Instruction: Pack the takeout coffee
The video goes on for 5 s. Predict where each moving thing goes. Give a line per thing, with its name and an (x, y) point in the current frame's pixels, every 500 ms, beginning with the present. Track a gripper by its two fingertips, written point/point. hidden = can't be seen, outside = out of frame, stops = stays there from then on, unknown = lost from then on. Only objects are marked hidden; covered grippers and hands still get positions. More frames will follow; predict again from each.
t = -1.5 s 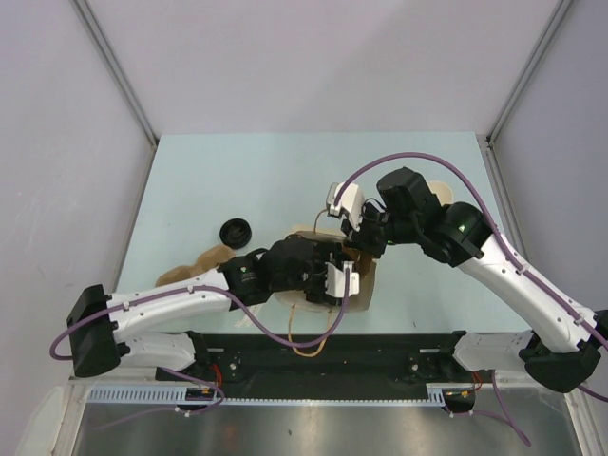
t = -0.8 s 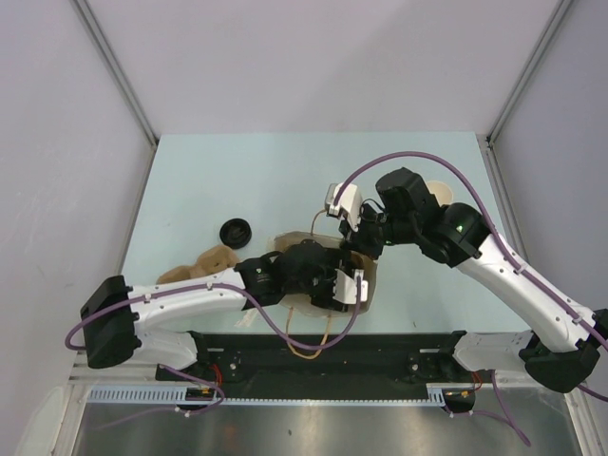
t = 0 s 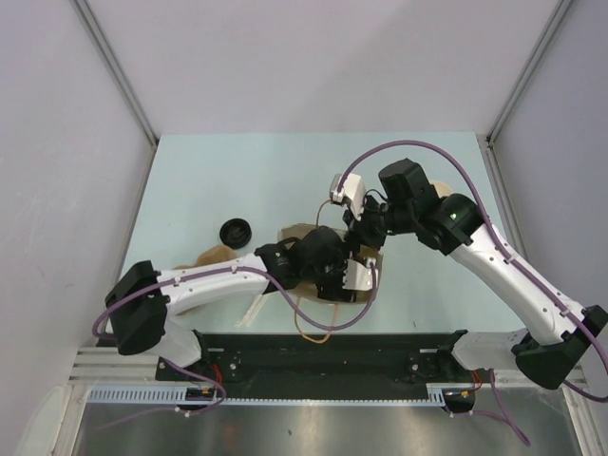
brown paper bag: (331, 263) (332, 256) (334, 249) (334, 247) (334, 248) (333, 249) (333, 250) (333, 251) (333, 253) (333, 254) (340, 242)
robot's left gripper: (348, 258)/(346, 288) (349, 253)/(347, 282) (351, 251)/(349, 279) (351, 250)/(350, 278) (349, 248)/(349, 280) (347, 246)/(347, 280) (345, 248)/(345, 282) (348, 241)/(348, 277) (346, 234)/(346, 271) (344, 214)/(347, 252) (316, 179)/(330, 211)
robot's right gripper: (345, 238)/(345, 238) (346, 225)/(346, 225) (346, 220)/(346, 220) (346, 219)/(346, 219) (345, 219)/(345, 219) (346, 218)/(346, 218) (346, 217)/(346, 217) (349, 214)/(349, 214) (350, 216)/(350, 216) (352, 215)/(352, 215) (361, 213)/(361, 213)

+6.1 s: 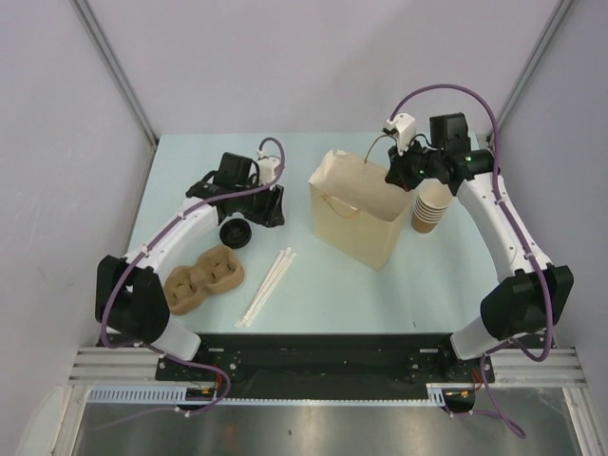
white wrapped straw: (262, 286) (262, 286) (262, 286) (260, 284) (260, 279) (266, 210) (272, 138) (323, 130) (347, 153) (353, 174) (354, 185)
robot's left gripper: (271, 216)/(283, 222) (270, 254)/(279, 257) (278, 256)/(283, 257) (277, 251)/(279, 252) (279, 248)/(279, 248) (290, 203)/(290, 203) (284, 100)/(284, 100) (335, 83)/(335, 83) (371, 129)/(371, 129) (370, 159)/(370, 159) (369, 176)/(369, 177)
robot's right gripper: (387, 179)/(387, 179) (385, 177)/(388, 174) (384, 169)/(394, 160) (384, 160)/(398, 148) (385, 154)/(408, 135) (384, 151)/(412, 129) (393, 141)/(424, 120) (412, 133)/(446, 118) (418, 143)/(453, 128) (418, 146)/(453, 132) (418, 150)/(452, 136)

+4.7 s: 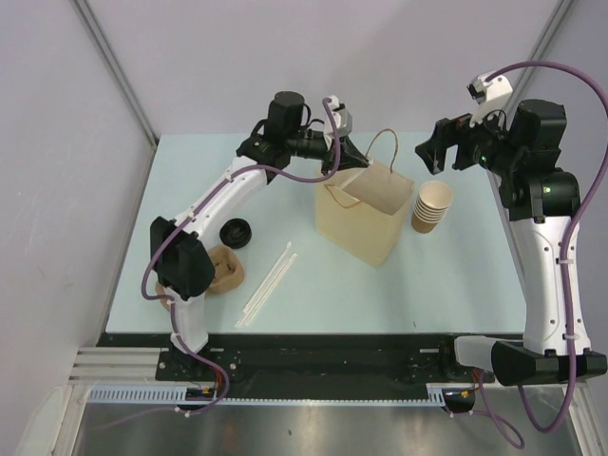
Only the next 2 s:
robot's left gripper: (369, 165)/(369, 165) (369, 177)/(369, 182) (372, 147)/(372, 159) (284, 85)/(304, 111) (215, 154)/(242, 159)
robot's right gripper: (418, 147)/(453, 133) (418, 150)/(452, 137) (415, 151)/(448, 137) (407, 147)/(438, 135) (436, 159)/(466, 152)

